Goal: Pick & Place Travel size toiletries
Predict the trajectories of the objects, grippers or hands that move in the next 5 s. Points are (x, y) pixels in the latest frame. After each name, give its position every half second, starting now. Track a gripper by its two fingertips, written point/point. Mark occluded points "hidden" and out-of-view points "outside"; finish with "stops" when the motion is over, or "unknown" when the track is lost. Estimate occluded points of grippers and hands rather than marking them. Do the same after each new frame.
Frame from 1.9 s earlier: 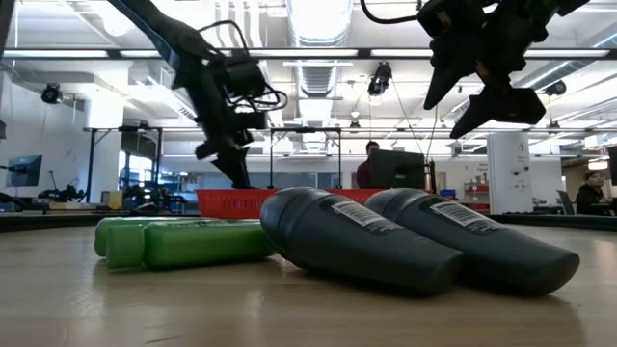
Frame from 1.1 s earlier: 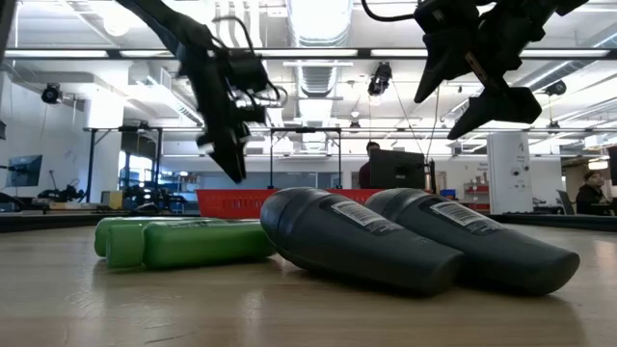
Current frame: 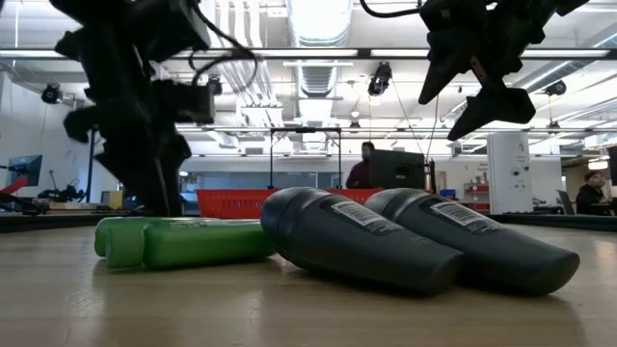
black razor: hidden hidden hidden (243, 145) (257, 166) hidden hidden hidden hidden hidden hidden
robot's left gripper: (176, 215)/(166, 217) (183, 238)/(176, 242) (186, 198)/(185, 198) (230, 147)/(229, 148) (253, 185)/(252, 186) (256, 184)/(253, 187) (241, 123)/(241, 122) (186, 135)/(183, 125) (169, 136)/(158, 121) (158, 149)/(136, 130) (161, 188)/(150, 181)

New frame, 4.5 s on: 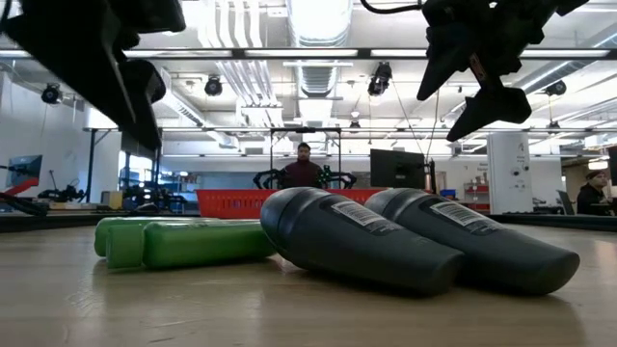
small green bottle: (167, 237) (167, 237) (167, 237) (172, 231) (205, 193) (273, 122) (320, 80) (332, 80) (337, 82) (337, 91) (339, 103)
robot's left gripper: (158, 149)/(136, 130) (161, 188)/(150, 181) (174, 219)/(161, 226) (166, 251)/(159, 263) (203, 197)/(200, 202) (289, 84)/(291, 79) (318, 100)/(320, 101) (330, 90)/(331, 89) (333, 95)/(335, 95) (327, 104)/(328, 104) (281, 120)/(283, 122)
robot's right gripper: (420, 100)/(447, 140) (426, 98)/(450, 139) (429, 97)/(453, 138) (428, 98)/(453, 139) (424, 81)/(451, 131) (369, 36)/(394, 94) (340, 46)/(366, 104) (335, 51)/(360, 102) (335, 66)/(353, 101) (339, 77)/(348, 93) (341, 85)/(349, 99)

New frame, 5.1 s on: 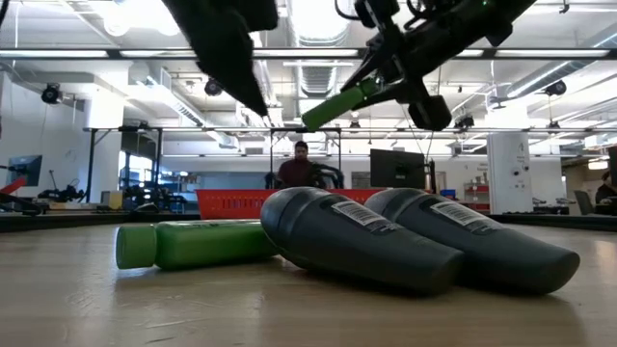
small green bottle: (339, 105) (347, 165) (345, 187) hidden hidden hidden hidden hidden hidden hidden hidden
robot's left gripper: (265, 116)/(267, 116) (240, 82)/(243, 80) (233, 104)/(242, 100) (223, 132)/(231, 124) (231, 150)/(254, 133) (245, 193)/(282, 193) (288, 216)/(328, 213) (275, 228)/(307, 229) (284, 233)/(295, 234) (267, 228)/(274, 229) (292, 106)/(295, 106)
robot's right gripper: (342, 91)/(349, 104) (348, 151)/(356, 159) (342, 172)/(352, 180) (357, 161)/(375, 171) (403, 143)/(426, 150) (439, 126)/(462, 138) (449, 122)/(468, 134) (445, 122)/(462, 133) (439, 119)/(455, 130) (439, 118)/(453, 129) (409, 76)/(419, 104)

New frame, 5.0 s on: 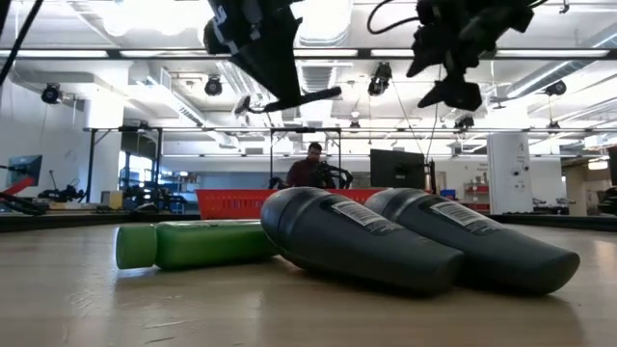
black razor: (287, 102) (291, 93) (255, 128) hidden hidden hidden hidden hidden hidden hidden hidden
small green bottle: (198, 245) (198, 245) (198, 245) (198, 245) (198, 245) (198, 245) (198, 245) (198, 245) (198, 245) (212, 243) (271, 114)
dark grey bottle: (359, 241) (359, 241) (359, 241) (359, 241) (359, 241) (359, 241) (359, 241) (359, 241) (359, 241) (376, 243) (380, 244)
robot's left gripper: (292, 106)/(295, 106) (292, 92)/(294, 93) (253, 124)/(253, 126) (259, 161)/(258, 162) (266, 191)/(265, 192) (256, 187)/(253, 192) (254, 133)/(260, 127) (209, 136)/(207, 115) (199, 213)/(226, 217) (204, 257)/(214, 275) (251, 132)/(259, 132)
robot's right gripper: (409, 76)/(419, 104) (379, 61)/(389, 101) (377, 62)/(385, 94) (377, 75)/(391, 108) (375, 76)/(393, 113) (375, 75)/(395, 116) (386, 80)/(403, 119) (390, 72)/(403, 116) (394, 74)/(406, 118) (397, 76)/(410, 120) (408, 67)/(420, 115)

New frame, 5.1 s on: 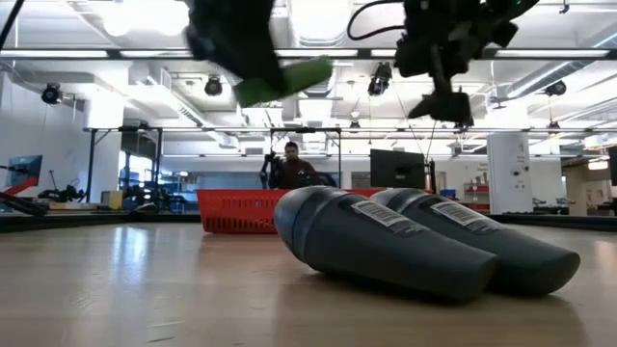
small green bottle: (284, 82) (315, 86) (346, 90) (352, 97) (350, 117) (352, 165) hidden hidden hidden hidden hidden
dark grey bottle: (380, 244) (380, 244) (380, 244) (380, 244) (380, 244) (380, 244) (380, 244) (380, 244) (382, 244) (382, 211) (375, 125)
robot's left gripper: (270, 106)/(279, 102) (326, 105)/(335, 102) (342, 104)/(351, 101) (340, 106)/(350, 104) (312, 109)/(327, 110) (300, 109)/(316, 110) (291, 131)/(295, 128) (327, 142)/(280, 140) (352, 235)/(298, 235) (330, 235)/(289, 232) (360, 113)/(370, 113)
robot's right gripper: (396, 66)/(409, 114) (373, 59)/(388, 112) (358, 58)/(373, 110) (354, 77)/(362, 106) (356, 103)/(359, 112) (356, 160)/(361, 168) (357, 157)/(372, 173) (414, 130)/(437, 152) (456, 129)/(481, 155) (458, 126)/(481, 154) (427, 85)/(443, 128)

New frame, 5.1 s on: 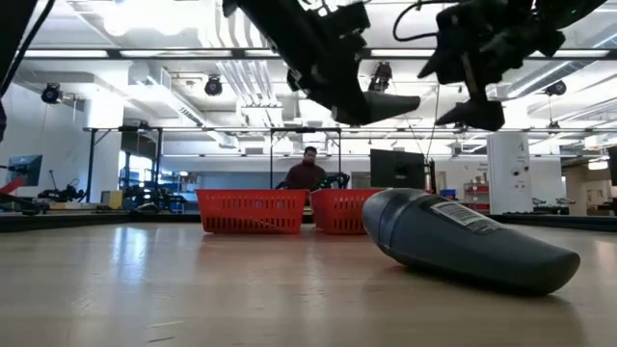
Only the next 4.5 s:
dark grey bottle: (374, 108) (387, 99) (380, 104) (361, 124) (355, 146) (363, 165) (370, 185) stops
robot's left gripper: (354, 119)/(365, 120) (369, 110)/(381, 112) (366, 113)/(377, 115) (354, 128)/(364, 132) (320, 151)/(327, 159) (314, 146)/(319, 152) (250, 131)/(239, 129) (191, 110)/(173, 103) (166, 90)/(158, 75) (141, 110)/(128, 94)
robot's right gripper: (420, 78)/(435, 123) (404, 67)/(416, 115) (391, 74)/(401, 114) (384, 103)/(387, 115) (372, 148)/(373, 150) (387, 128)/(393, 139) (449, 116)/(471, 153) (389, 135)/(448, 190) (375, 178)/(449, 207) (379, 238)/(456, 252)

